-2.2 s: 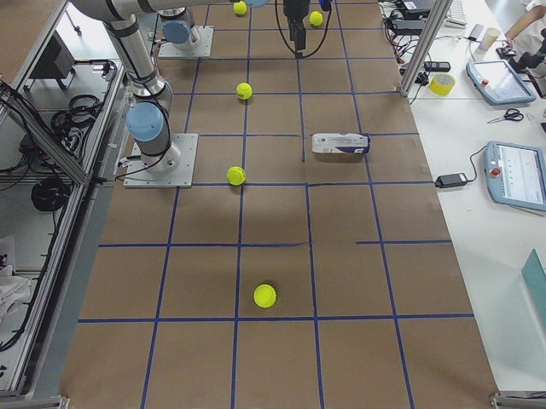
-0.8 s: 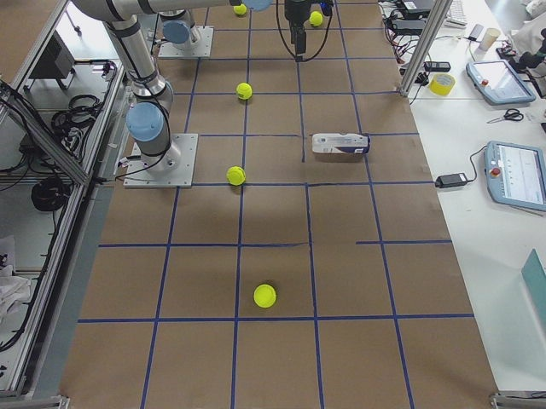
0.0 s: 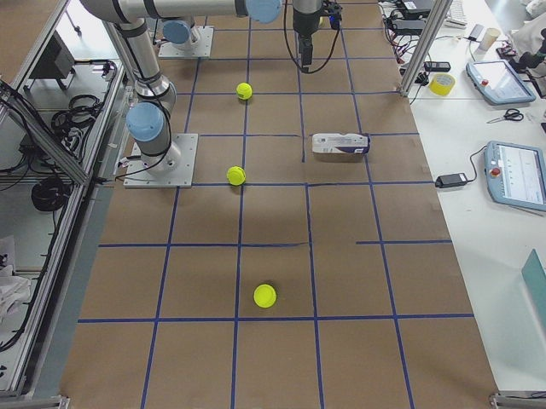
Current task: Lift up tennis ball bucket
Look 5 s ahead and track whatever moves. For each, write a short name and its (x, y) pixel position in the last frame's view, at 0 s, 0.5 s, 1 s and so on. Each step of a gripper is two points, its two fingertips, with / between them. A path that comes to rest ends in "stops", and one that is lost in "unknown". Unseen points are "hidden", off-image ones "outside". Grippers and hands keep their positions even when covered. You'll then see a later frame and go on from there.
white tennis ball can: (340, 143) (340, 143) (340, 143) (340, 143) (340, 143) (340, 143) (340, 143) (340, 142) (338, 136) (329, 114) (320, 91)
robot's right gripper: (302, 54)/(305, 72) (325, 84)/(328, 102) (341, 122)/(343, 139) (342, 131)/(344, 148) (338, 137)/(340, 154) (336, 140)/(337, 156) (335, 141)/(336, 155) (336, 141)/(337, 155) (336, 137)/(338, 151) (331, 108)/(336, 120) (312, 83)/(323, 93)

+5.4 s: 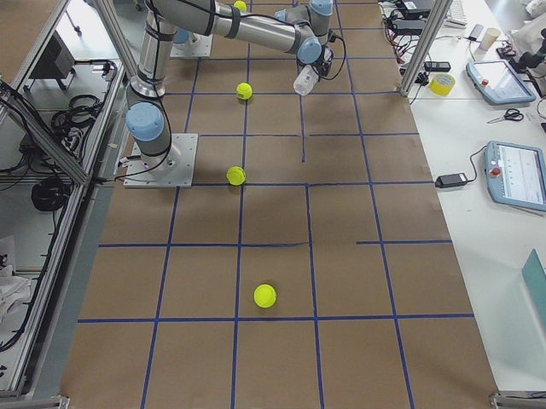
white tennis ball can: (312, 72) (308, 69) (305, 67) (305, 65) (305, 64) (305, 67) (305, 71) stops
robot's left gripper: outside outside outside outside outside outside outside outside outside outside (296, 15)/(297, 18)
robot's right gripper: (304, 75)/(318, 82) (295, 71)/(311, 73) (298, 73)/(314, 72) (295, 73)/(312, 71) (296, 73)/(313, 72) (297, 74)/(313, 72) (296, 73)/(313, 71) (297, 68)/(316, 67) (304, 58)/(325, 60) (301, 50)/(322, 58) (291, 47)/(312, 58)

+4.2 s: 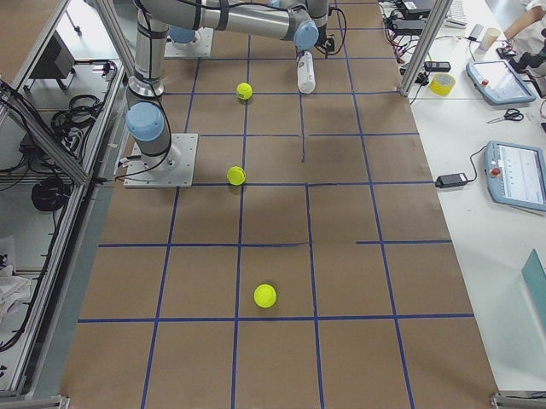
white tennis ball can: (305, 72) (305, 72) (305, 72) (305, 72) (305, 72) (305, 72) (306, 73) (307, 73) (313, 68) (318, 62) (321, 55)
robot's left gripper: outside outside/(292, 2) (298, 22)/(299, 24) (304, 36)/(304, 36) (304, 49)/(305, 47) (303, 56)/(303, 53) (301, 59)/(302, 56) (304, 59)/(304, 58) (312, 52)/(312, 52) (320, 46)/(320, 46) (326, 34)/(326, 34)
robot's right gripper: (303, 53)/(324, 57) (297, 48)/(318, 57) (289, 46)/(307, 58) (287, 44)/(297, 59) (287, 45)/(290, 61) stops

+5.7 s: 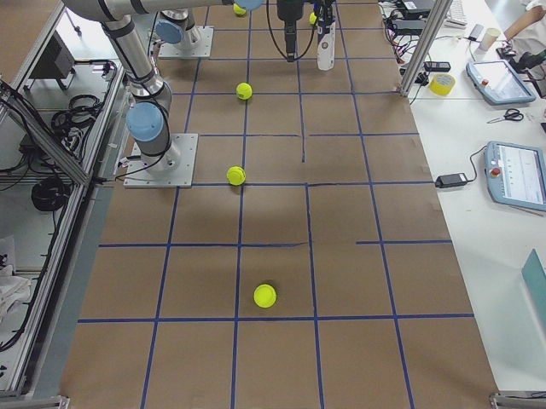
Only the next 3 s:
robot's left gripper: (327, 34)/(327, 34) (324, 38)/(324, 38) (321, 34)/(323, 41) (321, 22)/(323, 33) outside/(316, 4) outside outside

